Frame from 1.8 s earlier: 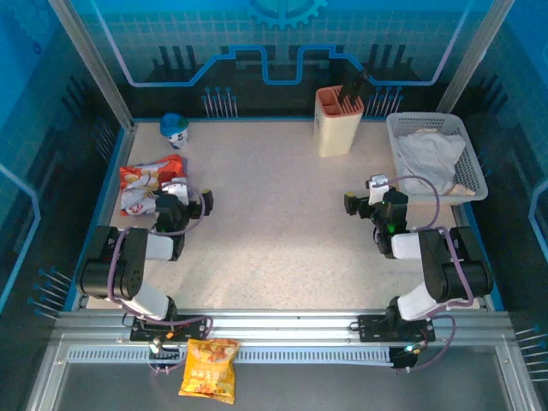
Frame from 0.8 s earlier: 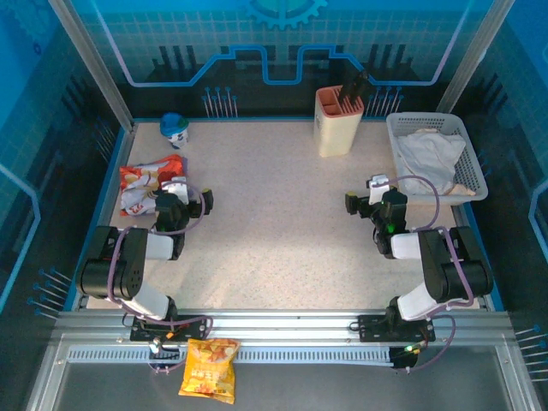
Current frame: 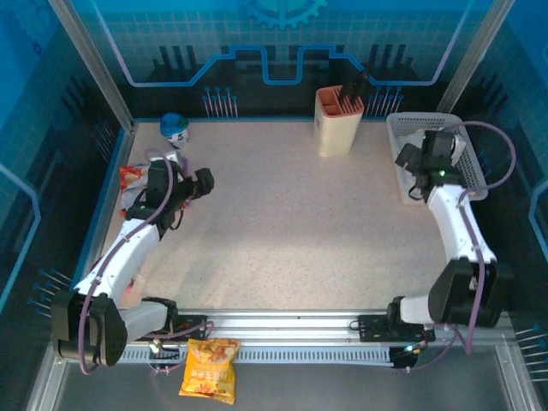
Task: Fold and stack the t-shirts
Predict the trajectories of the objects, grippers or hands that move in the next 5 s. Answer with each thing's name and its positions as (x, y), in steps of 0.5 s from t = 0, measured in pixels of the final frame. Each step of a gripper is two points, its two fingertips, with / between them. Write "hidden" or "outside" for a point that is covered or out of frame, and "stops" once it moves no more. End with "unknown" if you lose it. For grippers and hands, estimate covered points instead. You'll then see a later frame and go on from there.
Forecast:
white printed t-shirt: (430, 161) (429, 161) (427, 161) (422, 162) (417, 162) (397, 159) (344, 162) (301, 220) (321, 218) (341, 215) (354, 214)
robot's left gripper: (174, 179)/(201, 166) (214, 199)/(240, 190) (224, 210)/(249, 201) (232, 212)/(256, 203) (239, 210)/(262, 201) (251, 211)/(275, 204) (238, 203)/(264, 195) (220, 202)/(235, 195) (237, 221)/(254, 213) (245, 215)/(261, 206) (297, 225)/(310, 220)
robot's right gripper: (415, 152)/(443, 170) (419, 152)/(440, 173) (415, 167)/(426, 178) (437, 150)/(437, 151) (428, 148)/(429, 149) (419, 135)/(421, 135) (369, 113)/(372, 112) (327, 185)/(355, 181) (332, 246)/(344, 247) (391, 178)/(405, 187) (370, 207)/(397, 222)

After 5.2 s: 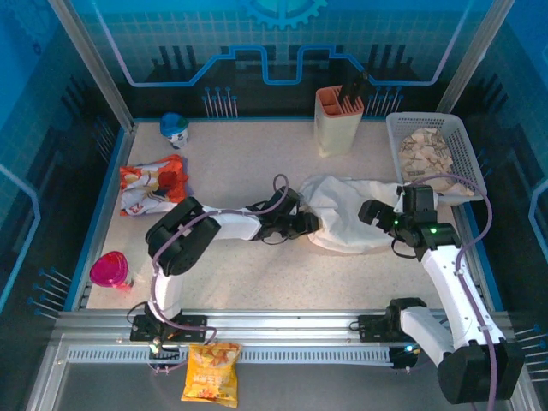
white printed t-shirt: (358, 214) (332, 211) (309, 219) (293, 219) (293, 218) (293, 218) (290, 205) (287, 197) (287, 212) stops
robot's left gripper: (311, 224)/(319, 219) (280, 186)/(280, 186) (238, 202)/(239, 201) (241, 187)/(248, 184) (214, 197)/(232, 190) (235, 242)/(248, 233) (259, 226)/(261, 224) (230, 150)/(232, 149) (236, 205)/(237, 204) (253, 193)/(256, 191) (228, 201)/(245, 194)
robot's right gripper: (369, 208)/(396, 223) (364, 210)/(390, 223) (340, 228)/(368, 236) (349, 229)/(350, 229) (348, 208)/(375, 220) (366, 231)/(383, 242) (374, 229)/(374, 229) (388, 180)/(388, 180) (373, 207)/(373, 208) (359, 194)/(363, 196) (359, 201)/(384, 215)

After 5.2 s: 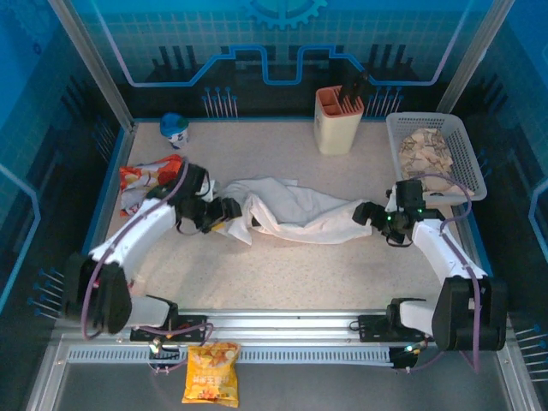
white printed t-shirt: (289, 211) (289, 211) (289, 211) (290, 212) (290, 214) (290, 216) (289, 217) (291, 210) (289, 198) (285, 181) (292, 143)
robot's left gripper: (224, 218)/(239, 209) (248, 245)/(257, 236) (245, 235)/(250, 231) (234, 212)/(234, 212) (214, 198)/(214, 198) (217, 207)/(217, 207) (218, 206)/(218, 206) (215, 197)/(215, 197) (191, 141)/(192, 141) (188, 107)/(188, 107) (218, 76)/(218, 76)
robot's right gripper: (361, 214)/(386, 229) (361, 221)/(384, 236) (365, 225)/(382, 238) (365, 233)/(365, 233) (377, 223)/(378, 225) (369, 221)/(384, 236) (373, 240)/(383, 248) (383, 217)/(383, 218) (415, 166)/(416, 166) (433, 156)/(433, 156) (403, 130)/(403, 130)

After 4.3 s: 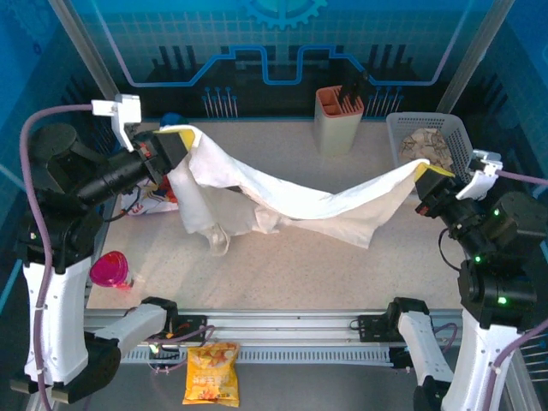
white printed t-shirt: (283, 197) (289, 158) (296, 119) (294, 125) (286, 185) (283, 203) (283, 205) (283, 202) (287, 190) (287, 228) (287, 244)
robot's left gripper: (184, 119)/(185, 119) (203, 79)/(203, 79) (219, 28)/(219, 28) (195, 60)/(195, 60) (203, 191)/(203, 191) (197, 218)/(197, 218) (198, 221)/(198, 221) (197, 214)/(198, 214) (162, 147)/(162, 147) (106, 104)/(106, 104) (172, 82)/(172, 82)
robot's right gripper: (428, 160)/(429, 160) (415, 140)/(416, 140) (409, 99)/(410, 99) (426, 115)/(427, 115) (393, 209)/(393, 209) (390, 244)/(390, 245) (389, 249)/(390, 249) (391, 243)/(392, 244) (436, 177)/(437, 177) (498, 150)/(499, 151) (424, 148)/(424, 148)

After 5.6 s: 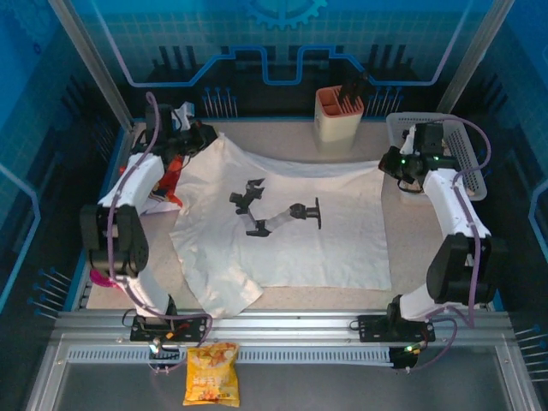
white printed t-shirt: (276, 224) (276, 231) (276, 237) stops
robot's left gripper: (216, 127)/(216, 126) (212, 132)/(212, 132) (201, 165)/(201, 164) (202, 194)/(202, 194) (199, 208)/(199, 208) (193, 228)/(197, 223) (188, 227)/(197, 218) (211, 237)/(217, 234) (218, 223)/(229, 220) (220, 221)/(228, 220) (222, 223)/(229, 223)
robot's right gripper: (386, 161)/(386, 162) (386, 166)/(387, 166) (383, 197)/(383, 197) (382, 205)/(382, 205) (384, 209)/(384, 209) (381, 206)/(389, 213) (354, 197)/(379, 209) (335, 203)/(360, 211) stops

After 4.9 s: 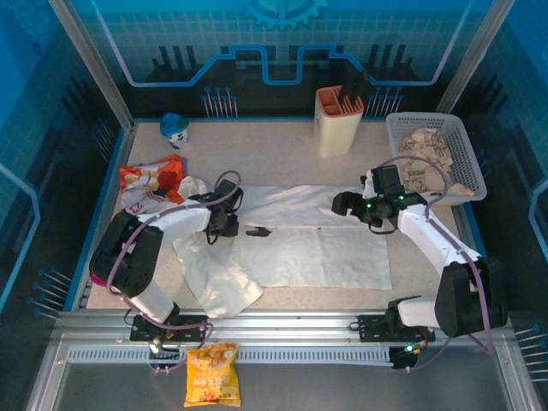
robot's left gripper: (222, 222)/(229, 221) (225, 220)/(225, 220) (228, 226)/(228, 226) (227, 226)/(229, 226) (192, 205)/(207, 199) (195, 181)/(208, 174) (198, 186)/(211, 178) (200, 176)/(211, 169) (200, 183)/(211, 176) (200, 183)/(212, 177) (197, 175)/(207, 169)
robot's right gripper: (338, 204)/(362, 214) (342, 204)/(365, 214) (341, 205)/(364, 215) (341, 205)/(363, 216) (343, 204)/(366, 215) (342, 187)/(363, 198) (350, 187)/(372, 198) (364, 180)/(386, 191) (366, 187)/(383, 193) (377, 189)/(377, 189) (384, 173)/(385, 173)

